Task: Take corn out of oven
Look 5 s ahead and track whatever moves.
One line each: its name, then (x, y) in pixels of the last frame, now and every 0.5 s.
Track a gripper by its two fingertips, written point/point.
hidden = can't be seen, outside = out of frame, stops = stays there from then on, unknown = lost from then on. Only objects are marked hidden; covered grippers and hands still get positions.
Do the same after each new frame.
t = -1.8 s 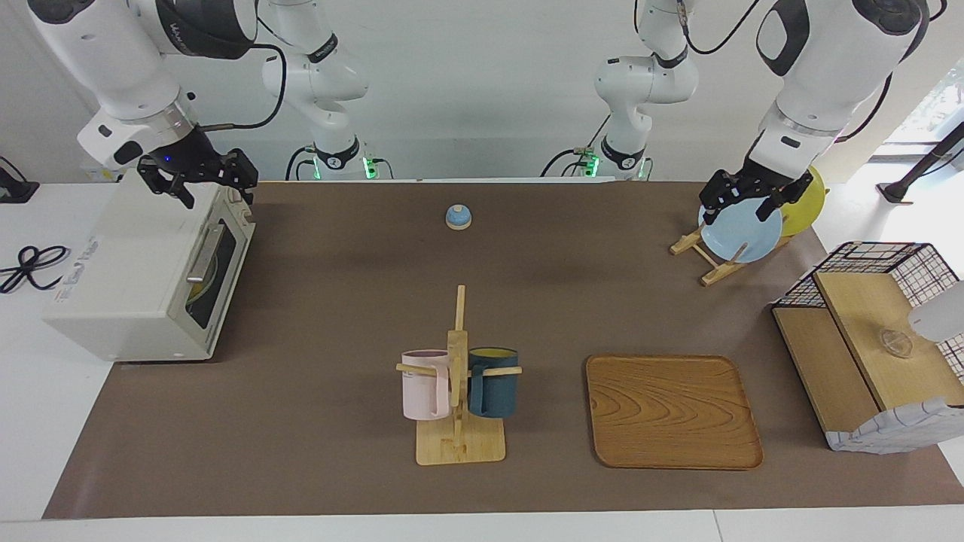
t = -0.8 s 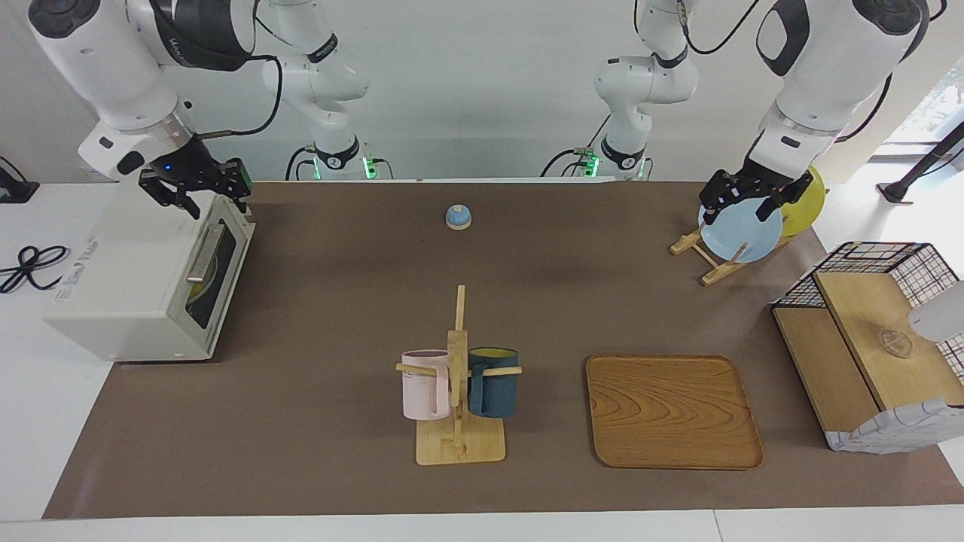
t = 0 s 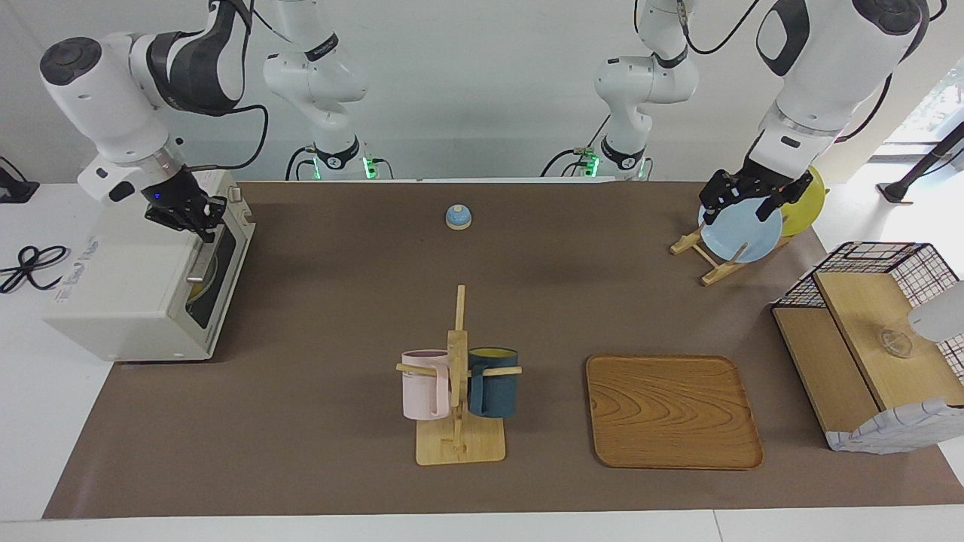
oven door with glass window: (212, 275) (212, 275) (212, 275) (223, 275) (238, 278) (256, 287) (262, 294) stops
yellow corn cob: hidden hidden hidden (190, 277) (193, 275) (204, 272) (208, 271) (211, 271) (214, 276) stops
robot's right gripper: (205, 240)/(206, 239) (201, 248)/(201, 248) (201, 248)/(202, 248) (226, 253)/(226, 253) (270, 272)/(270, 272) (296, 295)/(297, 295) (306, 308)/(307, 308) (311, 311)/(312, 311) (295, 286)/(297, 286) (253, 270)/(267, 270) (251, 276)/(264, 275)

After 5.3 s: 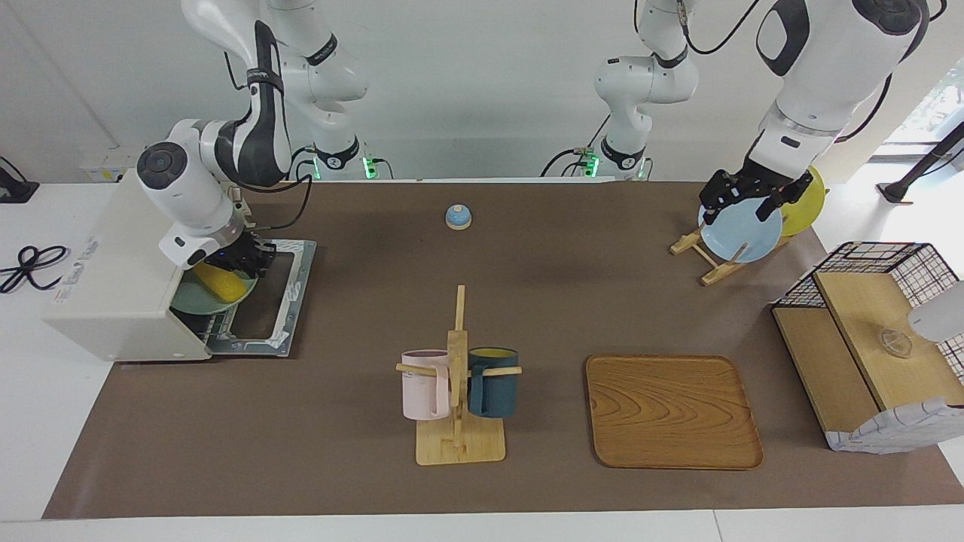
pale green plate: (212, 280) (230, 282) (326, 273) (378, 270) (450, 282) stops
yellow corn cob: (215, 279) (230, 279) (308, 279) (362, 277) (440, 285) (455, 278) stops
robot's left gripper: (711, 220)/(761, 215) (711, 220)/(761, 215) (711, 220)/(761, 215) (711, 220)/(761, 215) (711, 220)/(761, 215) (711, 220)/(761, 215) (685, 219)/(734, 215) (579, 227)/(621, 216) (480, 255)/(516, 243) (442, 278)/(474, 261) (442, 292)/(466, 268)
robot's right gripper: (252, 275)/(262, 274) (263, 273)/(265, 273) (375, 254)/(376, 254) (461, 262)/(462, 262) (492, 275)/(495, 275) (480, 271)/(486, 272) (380, 280)/(381, 280) (324, 297)/(325, 297) (310, 300)/(310, 300) (305, 301)/(306, 301) (289, 284)/(290, 284)

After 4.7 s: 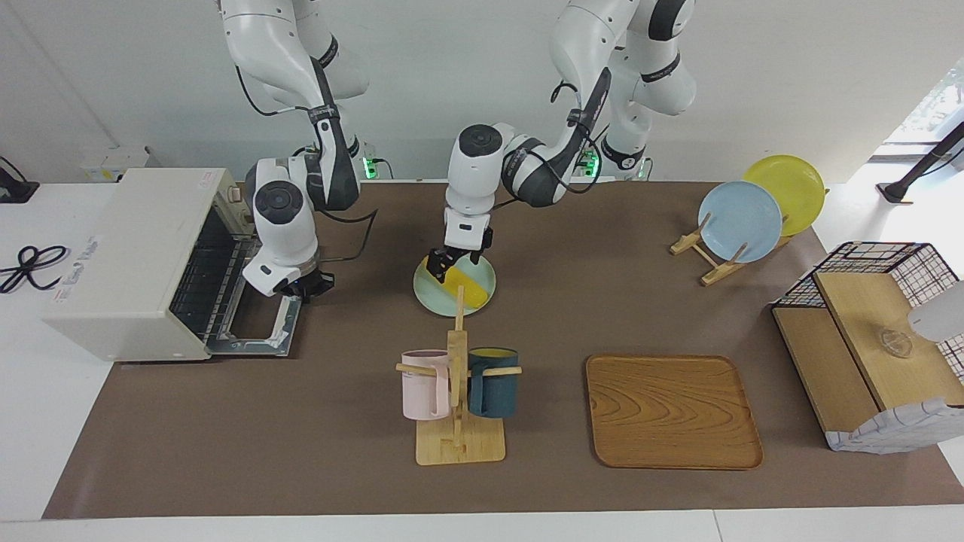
oven door with glass window: (264, 297) (248, 283) (218, 276) stops
yellow corn cob: (455, 280) (455, 280) (455, 280) (458, 283) (490, 289) (595, 314) (662, 363) (672, 399) (675, 415) stops
robot's left gripper: (442, 287)/(470, 266) (442, 292)/(464, 267) (445, 292)/(464, 270) (452, 294)/(464, 280) (495, 299)/(513, 287) (599, 316)/(622, 309) (652, 362)/(677, 357) (672, 409)/(697, 405) (663, 411)/(697, 406) (676, 405)/(720, 398) (722, 324)/(771, 315)
robot's right gripper: (304, 298)/(304, 298) (262, 271)/(263, 271) (213, 250)/(214, 250) (217, 215)/(234, 213) (197, 211)/(251, 203) stops

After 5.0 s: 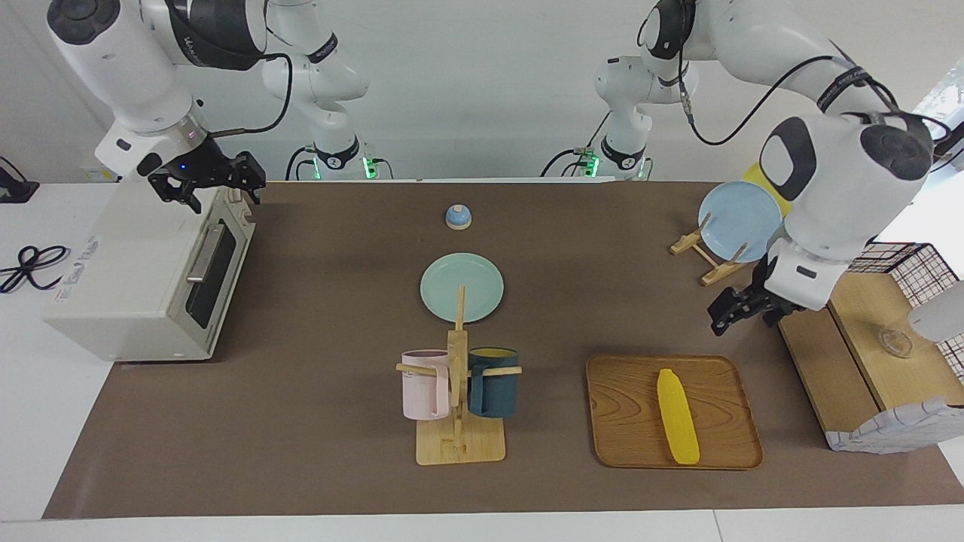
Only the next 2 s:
robot's left gripper: (725, 318)/(773, 309) (734, 220)/(784, 212) (716, 195)/(762, 188) (719, 205)/(765, 199) (716, 211)/(763, 205)

